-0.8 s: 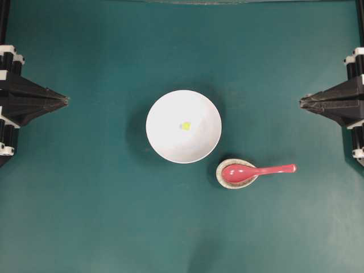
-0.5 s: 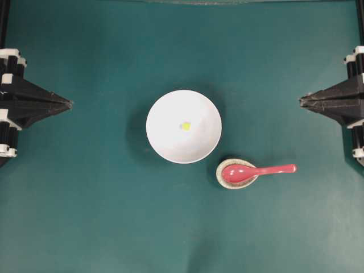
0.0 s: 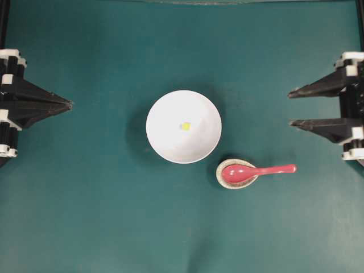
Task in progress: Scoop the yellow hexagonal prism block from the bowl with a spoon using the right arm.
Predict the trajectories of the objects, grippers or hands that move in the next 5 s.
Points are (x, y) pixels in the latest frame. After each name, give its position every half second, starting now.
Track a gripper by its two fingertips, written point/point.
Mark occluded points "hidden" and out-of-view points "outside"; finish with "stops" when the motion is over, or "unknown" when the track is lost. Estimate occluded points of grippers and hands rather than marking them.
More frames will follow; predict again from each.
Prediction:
red spoon: (256, 172) (256, 172) (256, 172) (256, 172) (256, 172) (256, 172) (255, 172) (254, 171) (250, 165) (246, 159) (236, 144)
robot's right gripper: (298, 132)/(294, 87) (274, 155)/(269, 117) (265, 178)/(260, 143) (268, 187)/(264, 154) (270, 187)/(267, 155) (269, 185)/(266, 154) (266, 184)/(263, 156) (265, 181)/(263, 162) (268, 185)/(265, 165) (266, 178)/(263, 157) (251, 152)/(252, 132)

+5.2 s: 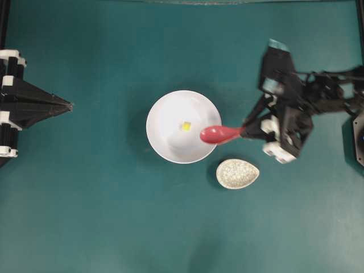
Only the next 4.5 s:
red spoon: (229, 133) (218, 125) (215, 116) (208, 120) (202, 123) (190, 126) (180, 123) (179, 118) (186, 105) (192, 92)
yellow hexagonal prism block: (186, 126) (186, 126) (186, 126) (186, 126) (181, 127) (166, 128) (156, 124) (158, 120) (167, 106) (176, 91)
robot's right gripper: (243, 140)/(246, 121) (229, 129)/(234, 111) (225, 119)/(230, 102) (216, 123)/(221, 106) (210, 127)/(215, 110) (193, 130)/(198, 112) (183, 126)/(188, 109) (183, 124)/(188, 106) (186, 108)/(191, 89) (209, 97)/(214, 77)

